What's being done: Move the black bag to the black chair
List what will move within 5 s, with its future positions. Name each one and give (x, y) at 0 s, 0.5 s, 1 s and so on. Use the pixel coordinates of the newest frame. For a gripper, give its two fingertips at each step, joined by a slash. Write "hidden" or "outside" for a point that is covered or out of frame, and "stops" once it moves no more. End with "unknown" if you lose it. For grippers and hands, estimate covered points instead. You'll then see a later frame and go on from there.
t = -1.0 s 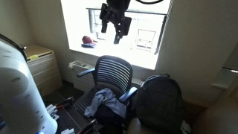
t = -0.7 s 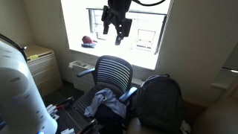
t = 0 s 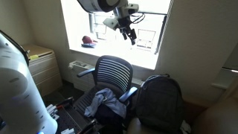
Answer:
robot gripper: (126, 39)/(133, 44) (135, 55)/(140, 61) (147, 58)/(150, 64) (151, 57)/(154, 60) (152, 60)/(154, 64) (148, 73)/(150, 77) (148, 79)/(150, 82) (148, 83)/(150, 86) (146, 86)/(148, 89) (149, 85)/(151, 87) (153, 85)/(154, 86)

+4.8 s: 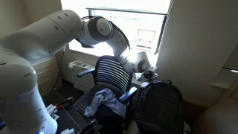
black backpack: (160, 108) (160, 109) (170, 86) (170, 61) (148, 40) (123, 38) (114, 62) (105, 67) (96, 72) (96, 75) (98, 78)
robot gripper: (151, 86)/(152, 87) (155, 84)/(156, 85) (168, 61)/(169, 62) (171, 36)/(172, 37) (153, 13)/(154, 14) (133, 6)/(135, 6) (118, 34)/(120, 35) (102, 43)/(103, 44) (85, 52)/(86, 53) (83, 56)/(85, 57) (87, 59)/(90, 60)

